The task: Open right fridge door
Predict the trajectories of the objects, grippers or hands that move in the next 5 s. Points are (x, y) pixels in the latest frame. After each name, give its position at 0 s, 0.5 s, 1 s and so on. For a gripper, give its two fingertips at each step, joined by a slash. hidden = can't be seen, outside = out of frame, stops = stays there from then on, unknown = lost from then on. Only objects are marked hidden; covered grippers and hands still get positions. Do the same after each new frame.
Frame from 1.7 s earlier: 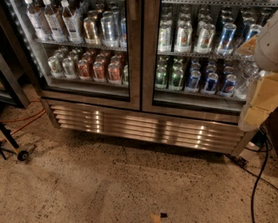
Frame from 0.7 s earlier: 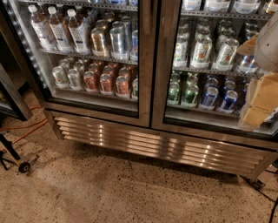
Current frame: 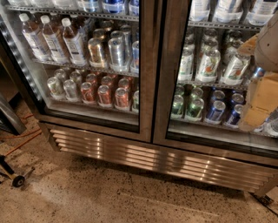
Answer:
robot gripper: (238, 51)/(245, 128) (238, 51)/(245, 128) (237, 52)/(244, 130) (237, 58)/(244, 141) (240, 74)/(249, 169) (222, 74)/(234, 166) (185, 77)/(205, 171) (184, 78)/(206, 171) (185, 81)/(209, 170) (186, 83)/(214, 168) (188, 86)/(219, 166)

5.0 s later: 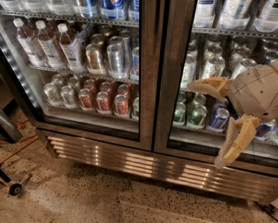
robot gripper: (188, 86)/(219, 166) (186, 82)/(216, 163) (187, 80)/(214, 163) (188, 80)/(211, 163) (192, 80)/(205, 165) (196, 79)/(206, 165) (200, 76)/(203, 165) (204, 72)/(200, 164) (204, 67)/(201, 162) (201, 65)/(201, 161) (198, 64)/(200, 160)

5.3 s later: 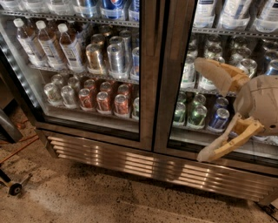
steel-framed glass fridge door: (220, 83) (222, 89) (213, 88) (203, 84) stops
robot gripper: (196, 63)/(200, 159) (195, 63)/(199, 159) (198, 51)/(201, 143) (195, 40)/(198, 127) (182, 44)/(184, 127) (173, 47)/(176, 127) (173, 46)/(176, 127) (171, 63)/(172, 136) (170, 69)/(171, 139) (167, 67)/(171, 139) (164, 65)/(173, 139)

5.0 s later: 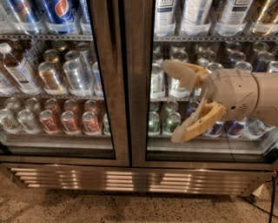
steel-framed glass fridge door: (203, 84) (203, 84) (203, 84) (203, 84) (203, 84) (203, 84) (203, 84) (210, 88) (213, 89) stops
robot gripper: (164, 65)/(173, 139) (163, 54)/(170, 123) (163, 48)/(167, 110) (161, 45)/(161, 104) (161, 44)/(158, 102) (163, 42)/(156, 98) (165, 37)/(155, 85) (173, 37)/(157, 82) (177, 38)/(160, 88) (183, 37)/(168, 83) (196, 35)/(183, 84)

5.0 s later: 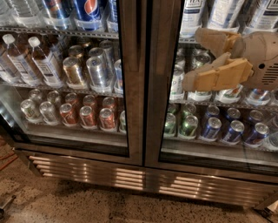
steel-framed glass fridge door: (213, 89) (233, 103) (233, 103) (233, 103) (233, 103) (232, 101) (228, 97) (232, 99) (229, 93) (196, 83) (185, 80)
robot gripper: (196, 35)/(183, 84) (203, 35)/(185, 83) (203, 35)/(180, 73) (203, 35)/(177, 60) (203, 36)/(182, 51) (199, 37)/(182, 51) (186, 43)/(182, 51) (200, 37)/(183, 51) (194, 38)/(182, 51) (182, 47)/(177, 54) (179, 50)/(176, 55)

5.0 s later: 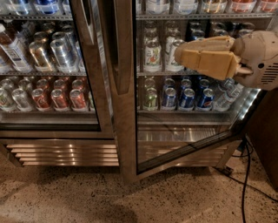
steel-framed glass fridge door: (185, 80) (185, 80) (186, 81) (187, 81) (187, 82) (188, 83) (189, 84) (193, 85) (202, 85) (233, 95) (254, 112)
robot gripper: (179, 50)/(176, 55) (173, 65)/(171, 70) (171, 81)/(170, 85) (173, 96)/(171, 101) (171, 102)/(169, 106) (168, 108)/(167, 112) (167, 119)/(166, 123) (170, 134)/(168, 138) (175, 162)/(173, 166) stops

